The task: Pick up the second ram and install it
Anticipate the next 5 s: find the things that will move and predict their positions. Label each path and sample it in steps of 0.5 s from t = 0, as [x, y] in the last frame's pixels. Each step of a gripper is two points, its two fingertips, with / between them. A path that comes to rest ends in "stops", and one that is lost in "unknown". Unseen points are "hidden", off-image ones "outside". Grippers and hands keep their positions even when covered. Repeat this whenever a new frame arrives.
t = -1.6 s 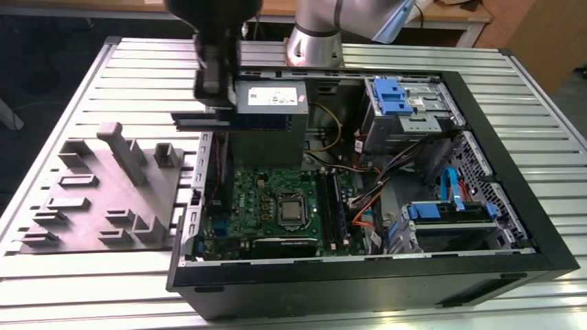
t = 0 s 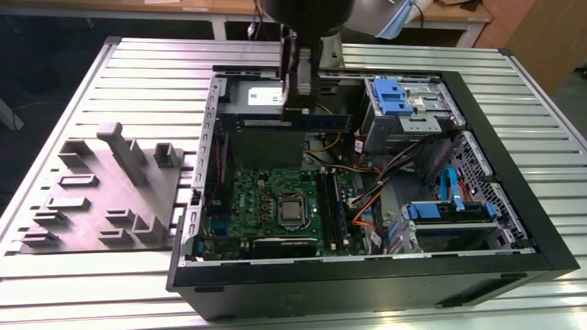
blue RAM stick: [293, 123] [296, 124] [297, 127] [296, 132] [296, 136] [296, 140] [296, 144] [296, 148] [296, 151] [296, 155] [296, 158]
gripper: [291, 118]/[291, 119] [294, 118]/[294, 119] [293, 122]/[293, 123] [293, 128]/[293, 129] [293, 132]/[293, 133] [293, 136]/[293, 136] [293, 140]/[293, 141] [293, 145]/[293, 146] [294, 149]/[294, 150] [294, 152]/[294, 153] [294, 155]/[294, 156]

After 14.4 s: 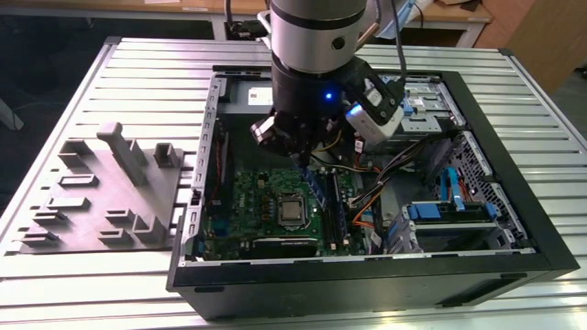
blue RAM stick: [303, 169] [303, 169] [304, 170] [304, 171] [306, 172] [308, 172] [310, 172] [312, 173] [316, 174] [320, 175] [323, 177]
gripper: [302, 162]/[301, 162] [303, 162]/[302, 163] [303, 163]/[302, 163] [304, 164]/[303, 164] [304, 165]/[303, 165] [304, 165]/[303, 165] [308, 166]/[307, 166] [315, 166]/[314, 166] [320, 167]/[319, 168] stops

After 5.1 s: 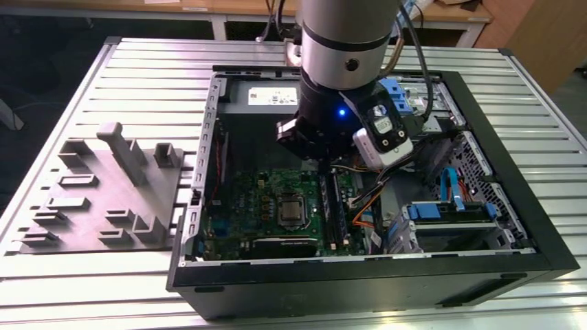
blue RAM stick: [324, 177] [327, 179] [327, 182] [327, 185] [327, 188] [328, 191] [328, 194] [330, 197] [331, 199] stops
gripper: [323, 170]/[322, 170] [326, 171]/[325, 171] [326, 174]/[325, 174] [326, 176]/[325, 176] [325, 179]/[324, 179] [325, 182]/[324, 182] [325, 185]/[324, 185] [326, 186]/[325, 186] [327, 189]/[326, 189] stops

